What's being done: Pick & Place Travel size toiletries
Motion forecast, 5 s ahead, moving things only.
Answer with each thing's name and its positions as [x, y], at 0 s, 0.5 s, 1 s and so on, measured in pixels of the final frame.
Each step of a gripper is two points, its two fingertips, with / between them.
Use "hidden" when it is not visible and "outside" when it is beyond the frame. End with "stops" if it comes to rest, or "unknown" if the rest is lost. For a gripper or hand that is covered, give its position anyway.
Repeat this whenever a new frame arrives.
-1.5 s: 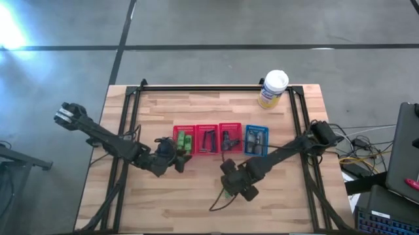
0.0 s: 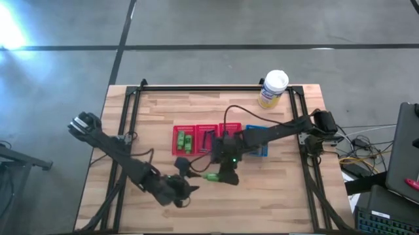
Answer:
small green toiletry bottle: [212, 177] [209, 177] [209, 181] [209, 183] [208, 182] [202, 172] [183, 144] [183, 137] stops
robot's left gripper: [201, 176]/[199, 187] [208, 179]/[205, 188] [208, 177]/[206, 185] [208, 177]/[206, 185] [208, 179]/[207, 183] [202, 172]/[201, 177] [178, 149]/[182, 151] [180, 138]/[184, 139] [180, 142]/[187, 143] [192, 146]/[198, 152] [203, 143]/[205, 150]
robot's right gripper: [220, 181]/[220, 178] [215, 181]/[215, 178] [216, 185]/[215, 182] [214, 186]/[214, 183] [214, 187]/[214, 183] [218, 180]/[218, 170] [231, 147]/[240, 134] [235, 154]/[243, 144] [235, 158]/[243, 146] [240, 166]/[246, 152] [240, 166]/[240, 155]

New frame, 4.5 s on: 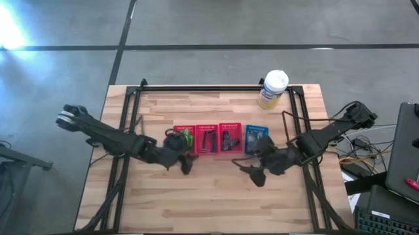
robot's left gripper: [192, 146]/[198, 152] [203, 143]/[205, 150] [186, 99]/[190, 103] [159, 73]/[167, 77] [167, 77]/[173, 81] [166, 78]/[172, 82] [140, 78]/[146, 82] [125, 85]/[132, 88] stops
robot's right gripper: [240, 166]/[246, 152] [240, 166]/[240, 155] [252, 119]/[257, 112] [273, 96]/[279, 93] [275, 96]/[282, 91] [274, 97]/[283, 91] [274, 97]/[283, 91] [274, 97]/[283, 91] [274, 97]/[283, 91] [274, 97]/[282, 92] [273, 98]/[279, 93]

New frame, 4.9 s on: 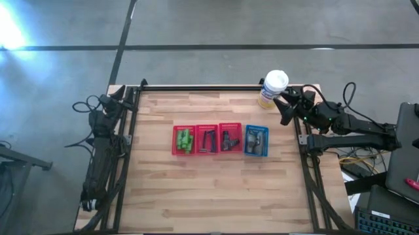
robot's right gripper: [273, 99]/[279, 94] [289, 95]/[294, 85] [328, 75]/[341, 72] [311, 81]/[324, 80] [303, 89]/[317, 89] stops

